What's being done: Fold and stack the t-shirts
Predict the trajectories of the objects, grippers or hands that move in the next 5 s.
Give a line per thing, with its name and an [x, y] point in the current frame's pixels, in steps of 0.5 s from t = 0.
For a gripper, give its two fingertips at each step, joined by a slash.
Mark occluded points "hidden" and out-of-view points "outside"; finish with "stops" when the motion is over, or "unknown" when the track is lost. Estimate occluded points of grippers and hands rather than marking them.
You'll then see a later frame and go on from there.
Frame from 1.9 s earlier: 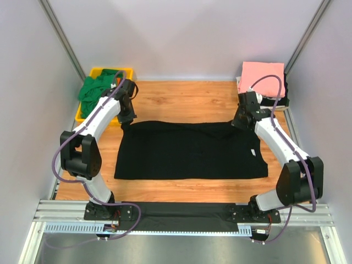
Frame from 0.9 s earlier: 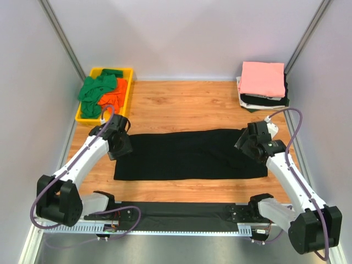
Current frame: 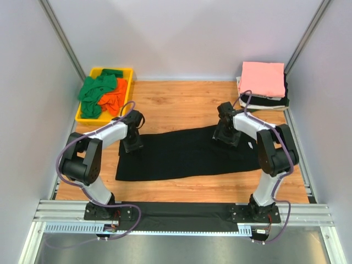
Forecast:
black t-shirt: [191, 153] [185, 147] [189, 141] [188, 136] [188, 136] [188, 136] [188, 136] [188, 136] [189, 136] [189, 124] [189, 116]
robot's left gripper: [134, 153]/[139, 152] [154, 175]/[159, 174] [185, 184]/[190, 183] [187, 177]/[193, 177] [151, 166]/[164, 166] [145, 185]/[158, 184] [159, 185]/[168, 183] [165, 187]/[165, 187] [163, 183]/[163, 183] [162, 150]/[162, 150] [167, 123]/[167, 123]
robot's right gripper: [217, 143]/[229, 148] [200, 114]/[210, 117] [182, 97]/[192, 101] [181, 88]/[191, 93] [203, 80]/[218, 87] [214, 178]/[230, 184] [209, 182]/[220, 187] [213, 185]/[213, 186] [216, 183]/[216, 183] [218, 150]/[218, 150] [214, 123]/[214, 123]

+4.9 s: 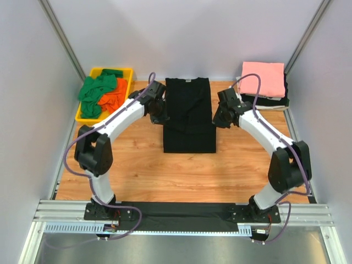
black t-shirt: [189, 116] [189, 115] [189, 114] [189, 114] [189, 114] [189, 114] [189, 114] [190, 115] [189, 128] [187, 141] [187, 141]
robot's left gripper: [167, 124]/[167, 124] [167, 118]/[167, 118] [158, 99]/[164, 95] [155, 129]/[162, 125] [152, 153]/[163, 148] [158, 152]/[166, 149] [162, 149]/[167, 146] [167, 147]/[167, 147] [163, 156]/[163, 156] [154, 165]/[154, 165] [157, 134]/[157, 134]
robot's right gripper: [215, 125]/[215, 125] [212, 119]/[212, 119] [215, 88]/[221, 92] [210, 132]/[218, 136] [212, 146]/[218, 149] [211, 145]/[215, 147] [210, 145]/[213, 146] [211, 145]/[211, 145] [218, 151]/[218, 151] [219, 164]/[219, 164] [220, 136]/[220, 136]

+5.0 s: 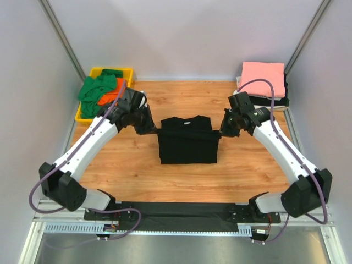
black t-shirt: [188, 140] [189, 138] [188, 129] [188, 129] [189, 129] [191, 133] [192, 133] [192, 133] [191, 133] [192, 133] [224, 112]
robot's left gripper: [158, 132]/[158, 132] [160, 119]/[160, 119] [159, 112]/[164, 110] [153, 110]/[159, 108] [167, 147]/[172, 146] [157, 140]/[162, 140] [132, 138]/[138, 139] [127, 152]/[133, 153] [125, 152]/[131, 153] stops
robot's right gripper: [220, 134]/[220, 134] [216, 120]/[216, 120] [208, 109]/[214, 111] [205, 113]/[217, 117] [200, 140]/[209, 144] [200, 149]/[211, 153] [209, 123]/[226, 128] [210, 122]/[225, 126] [210, 119]/[219, 123] [211, 126]/[211, 126] [234, 93]/[234, 93]

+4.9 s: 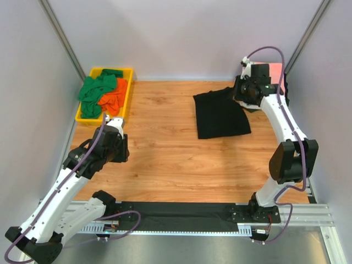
black t-shirt: [221, 114] [243, 93] [254, 72] [258, 71] [263, 70] [263, 76] stops
robot's right gripper: [230, 97]/[230, 97] [253, 75]/[253, 75] [268, 53]/[268, 53] [274, 53]/[274, 53] [284, 52]/[284, 52] [283, 59]/[299, 64] [309, 33]/[328, 44] [275, 55]/[280, 60] [270, 67]/[273, 71] [272, 57]/[275, 65] [275, 28]/[280, 35]

